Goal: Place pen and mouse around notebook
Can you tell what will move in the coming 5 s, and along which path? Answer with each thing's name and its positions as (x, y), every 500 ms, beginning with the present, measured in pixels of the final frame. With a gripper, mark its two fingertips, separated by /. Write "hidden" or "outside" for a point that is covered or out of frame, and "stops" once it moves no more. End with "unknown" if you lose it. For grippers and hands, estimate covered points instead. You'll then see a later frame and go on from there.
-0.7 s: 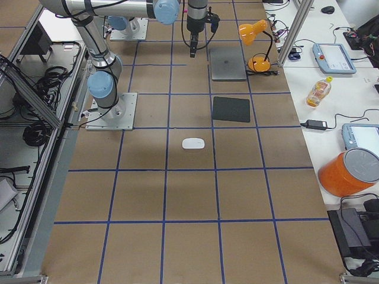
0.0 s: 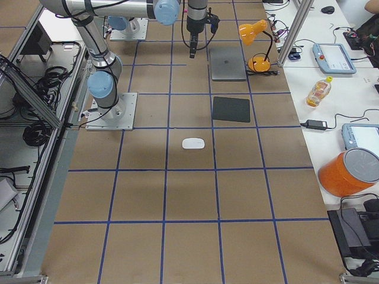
pink pen: hidden hidden hidden hidden (191, 11) (191, 11) (191, 11) (191, 10) (190, 10) (189, 21) (188, 35)
left gripper: outside outside outside outside outside outside (193, 13)/(193, 9) (193, 12)/(193, 9) (192, 11)/(192, 9) (192, 22)/(190, 19) (192, 35)/(189, 32)
right gripper: (192, 58)/(192, 52) (193, 68)/(193, 62) (194, 80)/(194, 73) (196, 111)/(196, 104) (197, 139)/(197, 130) (198, 145)/(198, 136) (199, 150)/(199, 140) stops

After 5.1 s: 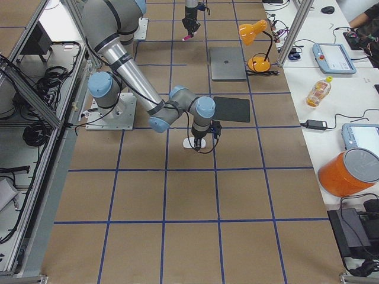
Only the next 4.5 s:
white computer mouse: (194, 143) (208, 131) (222, 119) (228, 112) (232, 106) stops
pink pen: (188, 37) (188, 48) (188, 60) hidden hidden hidden hidden hidden (191, 64) (191, 64)
left gripper: (192, 37)/(189, 34) (191, 47)/(188, 46) (190, 58)/(187, 57) (195, 60)/(187, 58) (200, 60)/(187, 57) (200, 48)/(190, 41) outside outside outside outside
right gripper: (198, 149)/(198, 139) (211, 137)/(211, 127) (224, 124)/(224, 115) (230, 117)/(230, 109) (235, 111)/(234, 103) (235, 111)/(235, 102) (223, 94)/(223, 87) (208, 74)/(207, 67) (197, 60)/(197, 54) (195, 59)/(195, 53)

